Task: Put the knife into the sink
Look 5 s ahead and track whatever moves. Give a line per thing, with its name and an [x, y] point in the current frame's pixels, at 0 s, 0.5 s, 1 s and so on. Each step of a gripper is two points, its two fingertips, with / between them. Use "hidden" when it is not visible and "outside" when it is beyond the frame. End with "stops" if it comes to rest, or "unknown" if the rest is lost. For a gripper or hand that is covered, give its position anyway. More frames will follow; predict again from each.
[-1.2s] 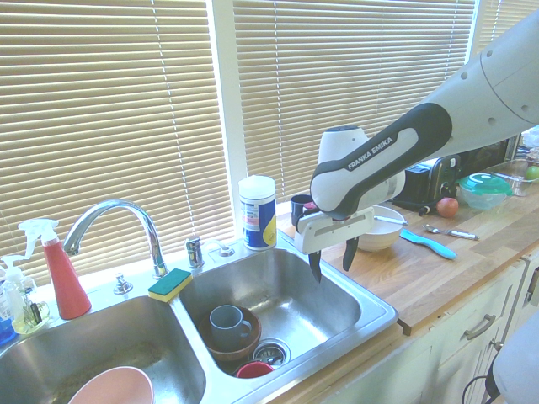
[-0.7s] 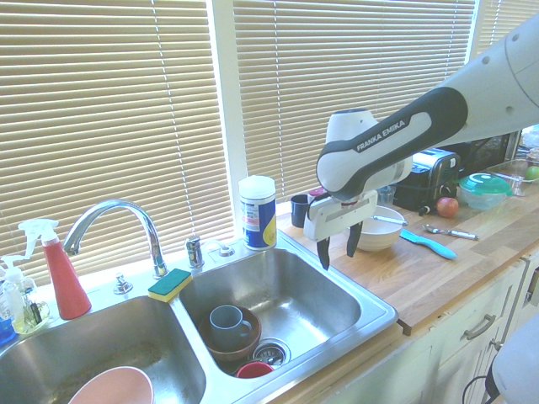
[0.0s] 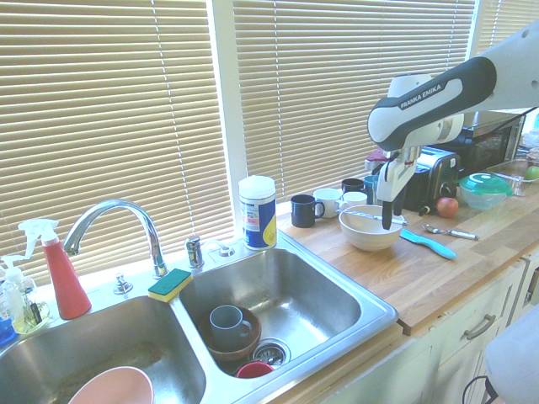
silver table knife: [375, 217] [375, 217] [375, 217] [375, 217] [376, 217] [376, 217] [379, 216] [373, 190] [321, 209] [290, 248] [271, 290]
robot gripper: [387, 229]/[398, 215] [387, 224]/[399, 212] [383, 224]/[396, 213] [381, 225]/[393, 215] [381, 224]/[390, 217] [381, 224]/[387, 219] [385, 224]/[390, 220] [379, 197]/[386, 195] [322, 217]/[329, 215] [290, 256]/[297, 253] [271, 297]/[279, 294]

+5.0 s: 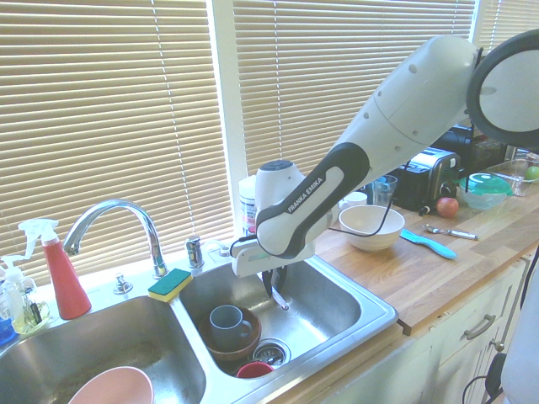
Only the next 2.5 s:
silver table knife: [271, 290] [274, 308] [273, 322] [273, 331] [270, 335] [278, 336]
robot gripper: [271, 297]/[279, 294] [274, 315]/[281, 312] [273, 329]/[280, 326] [273, 338]/[279, 335] [270, 342]/[277, 339] [265, 339]/[281, 333]

